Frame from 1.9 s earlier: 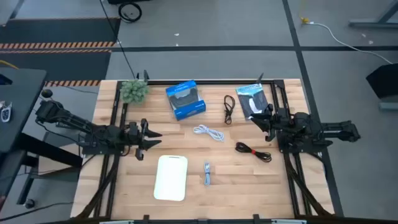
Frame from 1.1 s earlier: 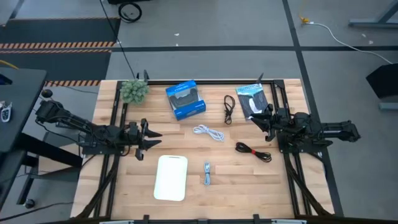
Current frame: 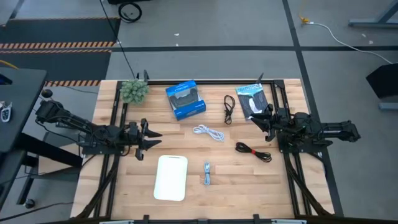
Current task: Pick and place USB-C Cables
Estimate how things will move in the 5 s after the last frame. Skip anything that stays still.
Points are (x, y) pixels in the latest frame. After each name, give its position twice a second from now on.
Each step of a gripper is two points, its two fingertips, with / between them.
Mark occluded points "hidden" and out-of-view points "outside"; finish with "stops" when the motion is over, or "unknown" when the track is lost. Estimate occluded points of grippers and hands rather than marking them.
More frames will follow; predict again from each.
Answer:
right gripper: (251, 114)/(250, 119) (251, 114)/(250, 119) (251, 114)/(250, 119) (251, 114)/(250, 119) (251, 114)/(251, 119) (252, 113)/(251, 118) (249, 116)/(249, 121) (244, 121)/(244, 125) (240, 126)/(240, 131) (244, 136)/(244, 143) (251, 143)/(249, 153)

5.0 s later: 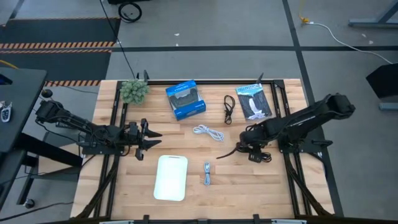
black cable with red strap: (253, 152) (253, 152) (254, 151) (232, 155) (204, 164) (188, 175) (173, 179) (176, 178) (178, 177) (175, 179) (175, 179)
right gripper: (251, 142)/(249, 152) (254, 146)/(251, 155) (252, 149)/(251, 153) (229, 153)/(229, 156) (201, 163)/(202, 166) (186, 174)/(187, 177) (169, 176)/(170, 179) (173, 174)/(174, 177) (176, 172)/(178, 175) (175, 172)/(182, 177) (183, 174)/(189, 180)

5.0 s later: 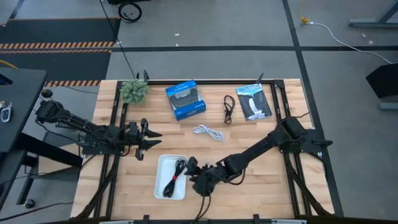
small gray-blue cable: (207, 174) (207, 174) hidden hidden (192, 172) (180, 172) (169, 165) (165, 162) (166, 168) (168, 173) (167, 178)
right gripper: (183, 174)/(189, 180) (195, 170)/(203, 176) (202, 170)/(209, 174) (201, 171)/(204, 173) (190, 169)/(192, 171) (177, 169)/(180, 172) (166, 163)/(168, 166) (163, 161)/(165, 164) (164, 166)/(166, 169) (166, 172)/(168, 175) (165, 177)/(167, 180)

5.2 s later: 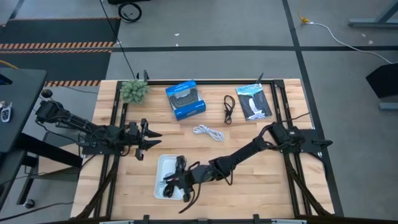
small gray-blue cable: (166, 180) (170, 174) (179, 178) (183, 180) stops
white coiled cable: (208, 133) (208, 133) (208, 133) (208, 133) (208, 133) (208, 133) (208, 133) (208, 133) (209, 133) (209, 132) (185, 134)
right gripper: (164, 179)/(165, 182) (168, 172)/(170, 174) (177, 175)/(180, 177) (179, 176)/(185, 179) (178, 162)/(184, 167) (184, 138)/(186, 146) (197, 132)/(197, 141) (210, 126)/(207, 136) (210, 129)/(209, 134) (209, 130)/(208, 133) (186, 132)/(186, 135)

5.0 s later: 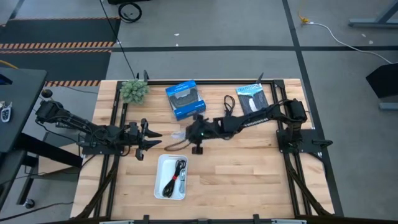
white coiled cable: (185, 134) (171, 157) (169, 167) (170, 174) (171, 179) (174, 179) (177, 180) stops
right gripper: (186, 132)/(186, 135) (173, 153)/(174, 158) (169, 162)/(171, 168) (168, 168)/(172, 174) (169, 172)/(174, 178) (172, 174)/(177, 179) (173, 175)/(178, 181) (172, 177)/(177, 183) (172, 177)/(176, 185) (174, 174)/(178, 183) (173, 160)/(176, 169)

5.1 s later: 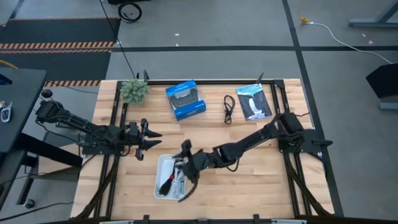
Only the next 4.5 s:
thin black looped cable: (229, 110) (229, 110) (229, 110) (229, 110) (229, 110) (230, 111) (226, 110) (214, 106) (200, 119) (186, 145)
right gripper: (172, 157)/(175, 166) (193, 136)/(198, 144) (214, 115)/(221, 121) (226, 104)/(235, 109) (227, 108)/(235, 112) (230, 111)/(233, 113) (227, 111)/(230, 112) (215, 108)/(216, 110) (202, 120)/(201, 123) (188, 144)/(188, 147)

